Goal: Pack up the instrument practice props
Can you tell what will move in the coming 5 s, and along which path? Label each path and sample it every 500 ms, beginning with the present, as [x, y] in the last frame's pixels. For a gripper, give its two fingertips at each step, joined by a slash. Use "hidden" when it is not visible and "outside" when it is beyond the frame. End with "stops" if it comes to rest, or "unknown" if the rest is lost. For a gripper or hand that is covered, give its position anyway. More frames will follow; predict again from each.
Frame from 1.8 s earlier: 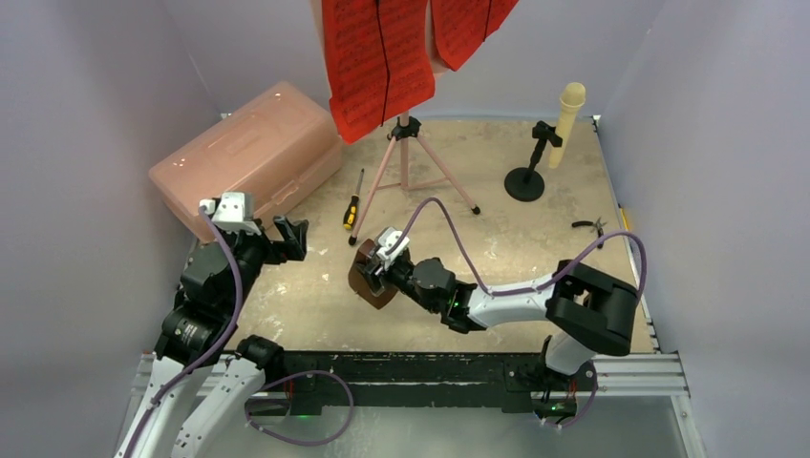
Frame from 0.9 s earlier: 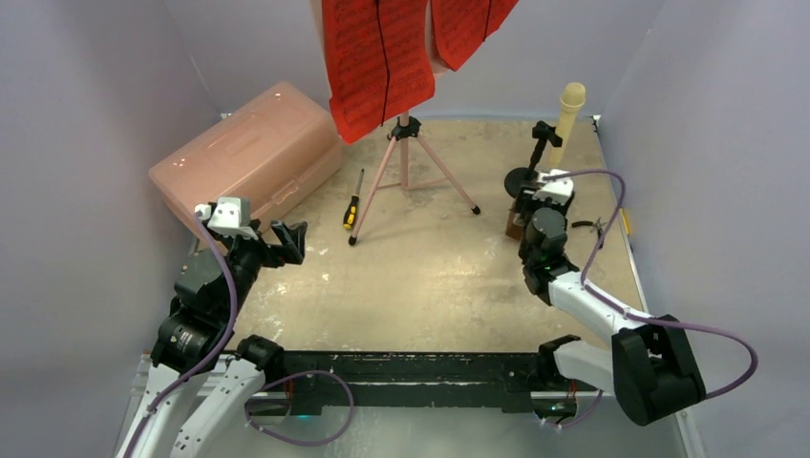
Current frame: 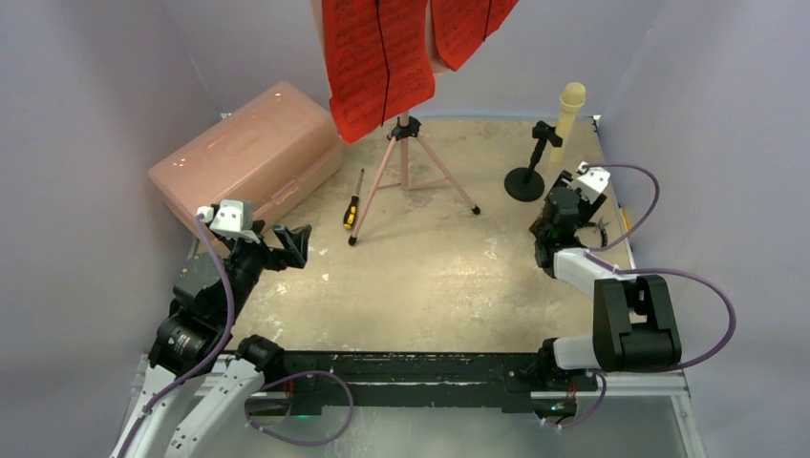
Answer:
brown wooden metronome: [558, 219] [578, 220] [587, 223] stops
cream toy microphone: [566, 124] [566, 124] [566, 124] [566, 124] [566, 124] [567, 125] [569, 130] [557, 150] [525, 174] [490, 199] [469, 212]
black microphone stand: [530, 166] [530, 166] [530, 166] [530, 166] [530, 166] [530, 166] [530, 172] [517, 196] [487, 224] [458, 251] [442, 264]
robot's left gripper: [267, 220]/[308, 225] [266, 220]/[307, 226] [267, 221]/[308, 226] [266, 221]/[307, 226] [266, 221]/[307, 227] [266, 221]/[307, 227] [267, 221]/[308, 227] [268, 221]/[309, 227] [302, 224]/[338, 236] [340, 224]/[368, 243] [397, 233]/[422, 258]
robot's right gripper: [571, 185]/[590, 197] [597, 193]/[614, 209] [595, 183]/[623, 209] [592, 155]/[625, 180] [567, 125]/[606, 138] [559, 112]/[588, 118] [563, 120]/[577, 121] [551, 141]/[565, 141] [510, 170]/[523, 166] [470, 202]/[481, 193] [452, 215]/[461, 205]

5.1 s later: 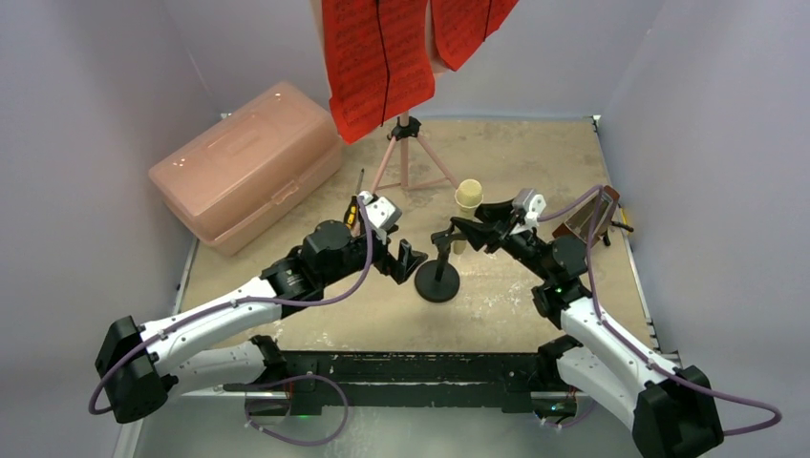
cream toy microphone: [464, 215] [464, 217] [463, 219] [461, 221] [465, 220] [484, 213] [495, 210] [490, 206] [494, 208] [514, 219] [537, 230]
black microphone stand: [439, 267] [439, 269] [438, 271] [437, 272] [430, 269] [423, 265] stops
robot's left gripper: [401, 228]/[426, 254] [427, 226]/[447, 257] [440, 240]/[447, 254] [436, 239]/[444, 253] [428, 242]/[437, 255] [419, 238]/[428, 250] [406, 224]/[431, 253] [368, 199]/[406, 223] [282, 217]/[326, 234] [254, 228]/[298, 239] [242, 231]/[285, 240]
robot's right gripper: [451, 217]/[459, 206] [447, 223]/[454, 212] [450, 224]/[458, 212] [447, 223]/[455, 211] [447, 224]/[455, 213] [476, 208]/[487, 202] [483, 205]/[495, 202] [477, 199]/[489, 196] [484, 199]/[497, 198] [514, 206]/[526, 205] [535, 218]/[547, 216]

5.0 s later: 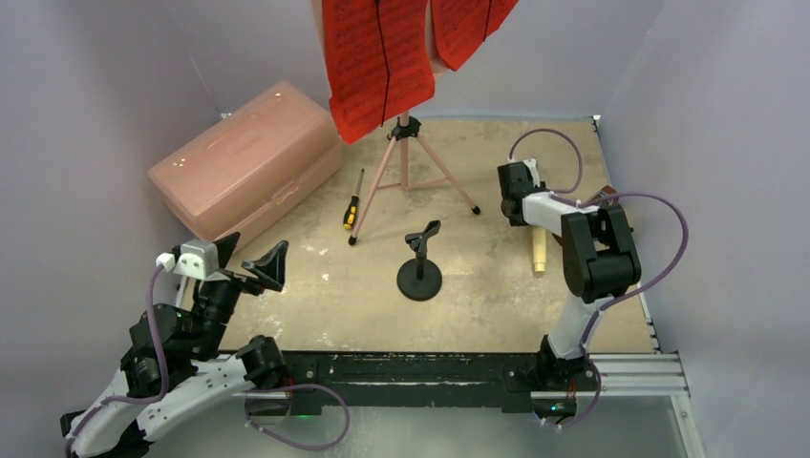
black microphone stand: [420, 264] [420, 264] [420, 264] [420, 264] [420, 264] [420, 264] [419, 263] [422, 257] [444, 236] [503, 198] [559, 171]
robot's right gripper: [535, 218]/[547, 217] [538, 219]/[558, 216] [524, 192]/[558, 192] [475, 206]/[510, 196] [444, 238]/[471, 219] [425, 260]/[445, 238] [408, 256]/[421, 240] [411, 245]/[416, 238] [434, 218]/[441, 213] [517, 158]/[527, 158] [570, 135]/[580, 138]

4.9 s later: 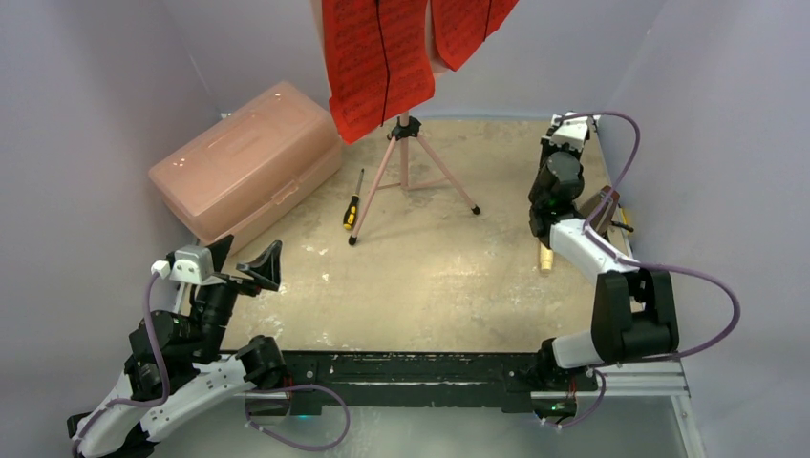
black microphone stand: [557, 171] [576, 171] [583, 173] stops
robot's left gripper: [235, 233]/[278, 240] [235, 233]/[279, 240] [235, 233]/[279, 240] [235, 233]/[279, 240] [236, 233]/[279, 241] [257, 226]/[301, 236] [300, 187]/[346, 202] [318, 122]/[371, 139] [353, 104]/[387, 115] [344, 102]/[367, 107] [333, 103]/[361, 109]
robot's right gripper: [565, 136]/[575, 138] [592, 133]/[600, 136] [589, 147]/[597, 150] [585, 142]/[604, 151] [583, 126]/[619, 145] [545, 151]/[580, 157] [521, 153]/[552, 148] [472, 141]/[502, 128] [447, 124]/[476, 105] [405, 112]/[428, 88] [378, 91]/[398, 70]

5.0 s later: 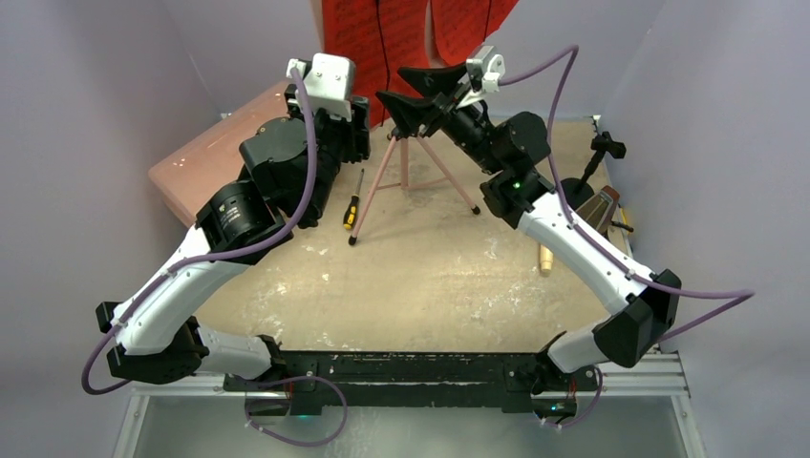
red sheet of music: [376, 61] [376, 61] [377, 61] [373, 62] [342, 71] [299, 89] [275, 135] [288, 173] [303, 213] [325, 238] [347, 246]
robot's left gripper: [333, 103]/[361, 108] [319, 98]/[351, 103] [336, 100]/[348, 102] [341, 104]/[341, 104] [287, 115]/[287, 115] [231, 152]/[231, 152] [195, 176]/[195, 176] [196, 186]/[196, 186] [275, 200]/[275, 200] [301, 218]/[301, 218] [322, 226]/[322, 226]
robot's right gripper: [378, 90]/[397, 69] [380, 78]/[388, 71] [381, 77]/[388, 70] [383, 75]/[390, 68] [383, 74]/[391, 68] [384, 75]/[391, 68] [387, 73]/[395, 67] [378, 100]/[404, 81] [404, 152]/[436, 122] [414, 186]/[444, 157] [416, 237]/[440, 213]

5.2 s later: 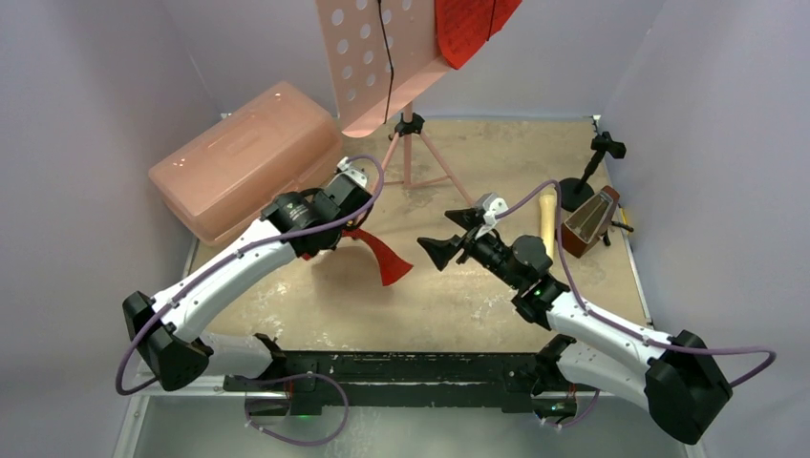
red sheet of music: [356, 247] [341, 230] [341, 217] [344, 210] [343, 209] [336, 230] [320, 259] [315, 279] [296, 300] [299, 293] [300, 285]
robot's left gripper: [314, 230]/[314, 230] [303, 224]/[303, 224] [306, 223]/[306, 223] [305, 220]/[305, 220] [305, 223]/[305, 223] [292, 218]/[292, 218] [272, 212]/[288, 216] [274, 209]/[292, 211] [266, 212]/[284, 212] [266, 216]/[285, 214] [255, 217]/[274, 214]
robot's right gripper: [419, 237]/[443, 213] [420, 238]/[446, 214] [394, 248]/[415, 229] [375, 239]/[395, 225] [377, 228]/[378, 228] [373, 234]/[373, 234] [364, 266]/[364, 266] [362, 287]/[362, 287] [339, 310]/[340, 309] [350, 305]/[350, 305] [340, 289]/[340, 289]

